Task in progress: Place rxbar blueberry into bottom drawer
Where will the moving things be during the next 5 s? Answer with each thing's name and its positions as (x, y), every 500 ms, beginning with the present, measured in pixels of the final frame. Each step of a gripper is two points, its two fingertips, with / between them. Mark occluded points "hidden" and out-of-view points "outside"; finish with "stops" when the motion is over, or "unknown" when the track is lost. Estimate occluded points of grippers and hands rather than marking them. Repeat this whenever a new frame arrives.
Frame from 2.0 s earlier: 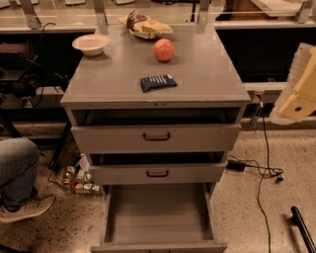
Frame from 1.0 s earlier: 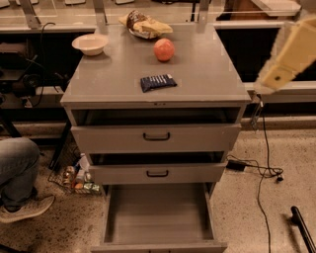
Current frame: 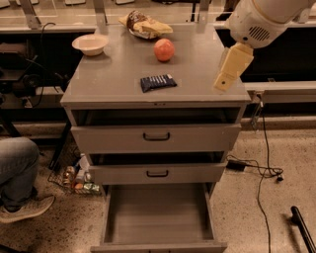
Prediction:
robot gripper with yellow fingers: (217, 91)/(217, 78) (211, 89)/(212, 76) (197, 79)/(197, 67) (178, 76)/(179, 64) (166, 82)/(166, 69) (157, 88)/(157, 73) (155, 93)/(155, 76) (155, 94)/(155, 78) (155, 92)/(155, 78) (155, 90)/(154, 78) (155, 88)/(154, 78)

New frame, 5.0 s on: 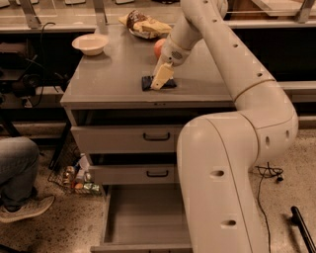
dark blue rxbar blueberry bar: (159, 83) (171, 71) (179, 64) (180, 66) (179, 77) (179, 87) (180, 90) (170, 123) (160, 155) (147, 188) (148, 194)
robot gripper with yellow fingers: (155, 88)/(154, 78) (166, 78)/(166, 67) (173, 71)/(173, 61) (173, 73)/(173, 63) (171, 83)/(172, 72) (169, 93)/(171, 82) (169, 95)/(171, 85) (159, 127)/(161, 117) (149, 158)/(151, 150) (137, 189)/(138, 182) (137, 194)/(138, 187)

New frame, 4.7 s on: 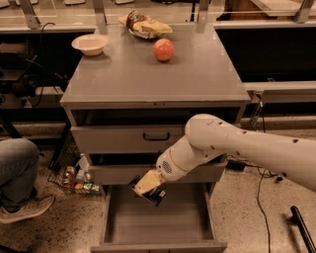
dark blue rxbar blueberry bar: (147, 191) (148, 195) (155, 199) (161, 202) (164, 209) (171, 219) (175, 222) (172, 219) (162, 215) (155, 213) (152, 213)
robot gripper with yellow fingers: (136, 192)/(138, 185) (137, 196)/(139, 189) (144, 199)/(146, 193) (152, 202)/(154, 196) (156, 209)/(158, 203) (163, 219)/(165, 213) (167, 221)/(169, 216) (165, 218)/(166, 213) (158, 215)/(158, 210) (153, 216)/(154, 208) (155, 220)/(156, 207)

